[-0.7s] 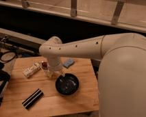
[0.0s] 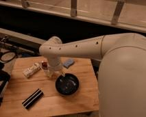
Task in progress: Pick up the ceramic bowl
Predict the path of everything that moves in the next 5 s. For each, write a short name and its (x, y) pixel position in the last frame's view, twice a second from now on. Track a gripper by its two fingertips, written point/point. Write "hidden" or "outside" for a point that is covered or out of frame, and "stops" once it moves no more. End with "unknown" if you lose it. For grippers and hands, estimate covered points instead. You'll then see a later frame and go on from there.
robot's right gripper: (51, 77)/(65, 75) (51, 77)/(65, 75) (51, 77)/(65, 75) (51, 77)/(65, 75) (51, 77)/(65, 76) (51, 78)/(65, 76) (51, 79)/(65, 77) (51, 80)/(65, 78) (51, 81)/(65, 80) (51, 82)/(65, 81) (51, 83)/(64, 82)

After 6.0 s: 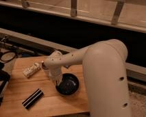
robot's right gripper: (54, 85)/(60, 85) (54, 84)/(59, 84) (54, 82)/(57, 82) (49, 82)/(55, 80) (47, 83)/(61, 80) (48, 79)/(56, 78) (51, 76)/(52, 76) (51, 74)/(52, 74) stops

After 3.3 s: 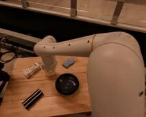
robot's right gripper: (52, 74)/(53, 74) (51, 74)/(52, 74) (51, 74)/(53, 74) (51, 74)/(52, 74) (52, 74)/(53, 74) (52, 74)/(53, 74) (52, 74)/(53, 74) (52, 74)/(53, 74) (53, 74)/(54, 74) (51, 75)/(56, 75) (52, 76)/(64, 77)

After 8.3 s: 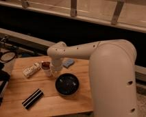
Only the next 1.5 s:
robot's right gripper: (55, 76)/(57, 76) (53, 76)/(58, 76) (50, 78)/(64, 78) (49, 79)/(65, 79)

